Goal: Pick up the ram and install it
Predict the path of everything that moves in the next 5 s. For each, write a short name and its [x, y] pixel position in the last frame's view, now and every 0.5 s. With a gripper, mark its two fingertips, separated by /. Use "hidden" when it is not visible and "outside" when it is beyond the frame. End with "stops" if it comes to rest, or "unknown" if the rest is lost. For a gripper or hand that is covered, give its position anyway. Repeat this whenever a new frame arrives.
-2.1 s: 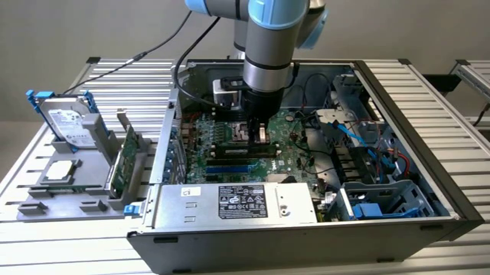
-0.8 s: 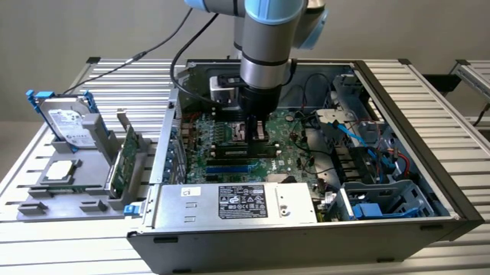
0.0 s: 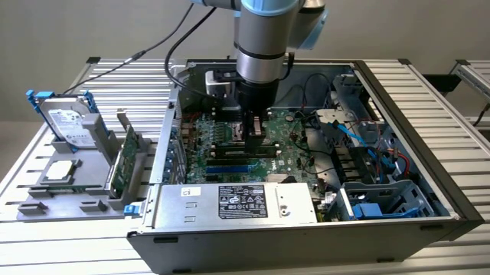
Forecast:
gripper: [246, 139]/[249, 151] [246, 137]/[249, 149] [247, 140]/[248, 147] [247, 143]/[247, 144] [247, 143]/[247, 144] [247, 143]/[247, 144] [247, 144]/[247, 144] [247, 147]/[247, 147] [247, 148]/[247, 149] [247, 144]/[247, 145] [247, 139]/[247, 139]

